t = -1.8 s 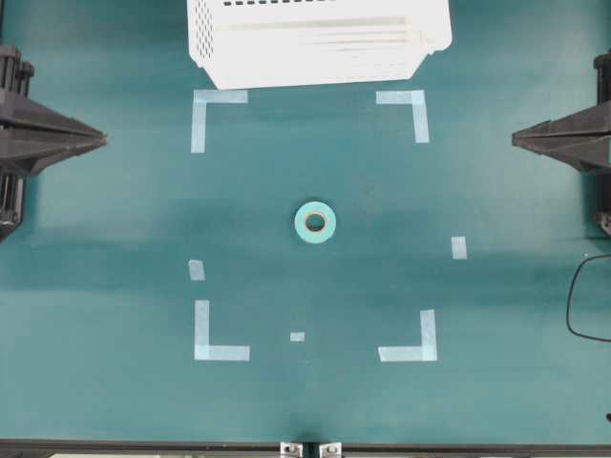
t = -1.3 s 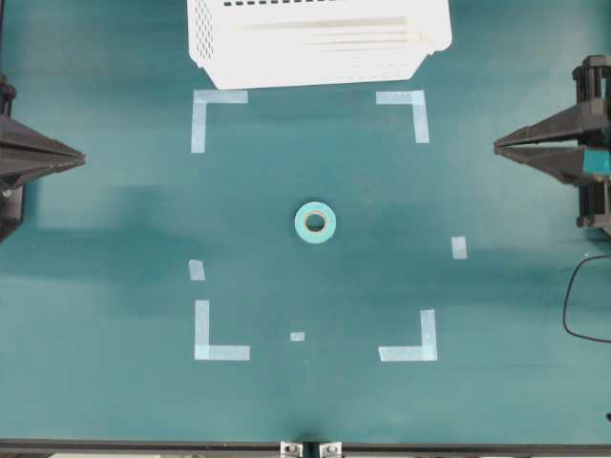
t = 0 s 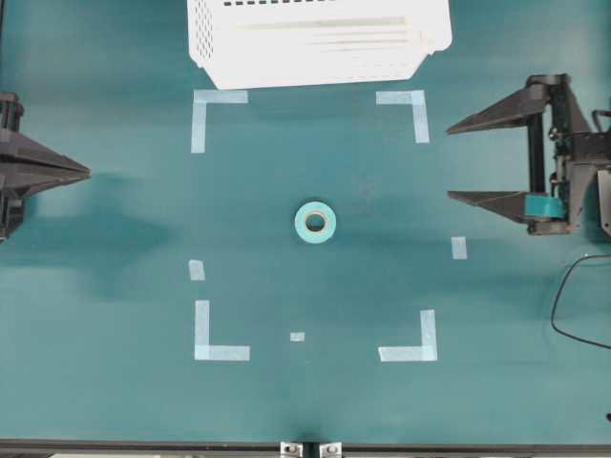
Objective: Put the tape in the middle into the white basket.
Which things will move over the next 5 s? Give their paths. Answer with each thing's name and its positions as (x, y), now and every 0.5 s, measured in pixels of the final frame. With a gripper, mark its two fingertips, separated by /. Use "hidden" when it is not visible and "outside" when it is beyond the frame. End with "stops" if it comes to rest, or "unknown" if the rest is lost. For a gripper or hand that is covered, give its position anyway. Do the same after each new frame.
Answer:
robot's right gripper: (458, 202)/(454, 126) (404, 203)/(404, 132) (374, 207)/(376, 140) (349, 213)/(353, 149) (345, 224)/(349, 162) (332, 233)/(336, 172) (328, 242)/(332, 182) (321, 249)/(325, 190) (318, 249)/(322, 191) (311, 251)/(317, 194) (309, 251)/(314, 194)

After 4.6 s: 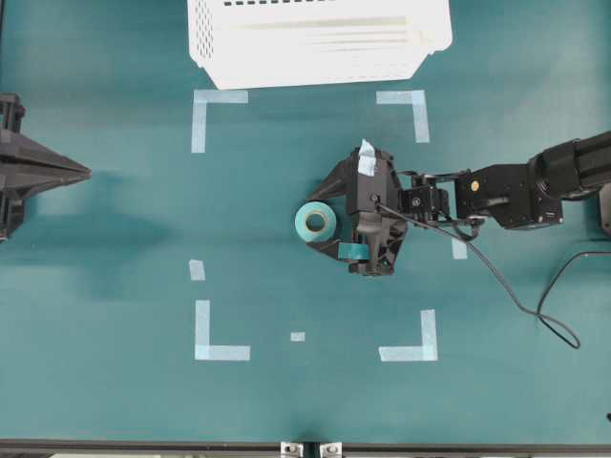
teal tape roll: (315, 222) (316, 221) (321, 221) (318, 215) (323, 201) (331, 175) (343, 104) (364, 32) (377, 4) (379, 0) (373, 52)
robot's right gripper: (309, 252)/(315, 195) (309, 251)/(315, 195) (315, 241)/(319, 202) (311, 236)/(314, 195) (315, 231)/(317, 185) (325, 198)/(329, 151) (331, 117)/(344, 74) (349, 41)/(369, 2) (363, 12)/outside (362, 13)/outside (358, 15)/outside

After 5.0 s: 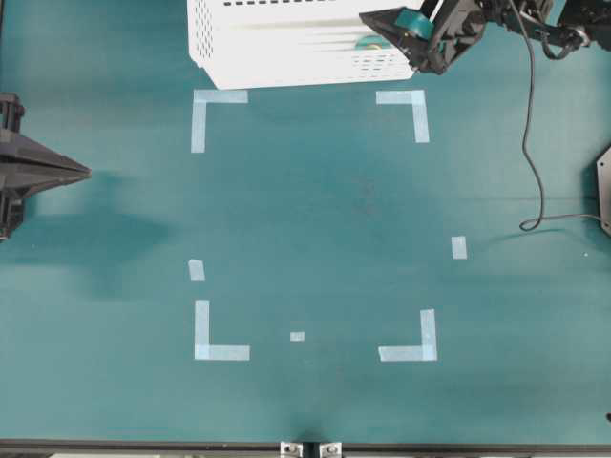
robot's right gripper: (358, 15)/outside (358, 20)/outside (346, 96)/(366, 32) (374, 189)/(376, 116) (424, 215)/(417, 140) (468, 211)/(459, 136) (507, 211)/(497, 138) (534, 212)/(524, 140) (532, 217)/(525, 149) (533, 219)/(527, 154) (534, 220)/(528, 155)

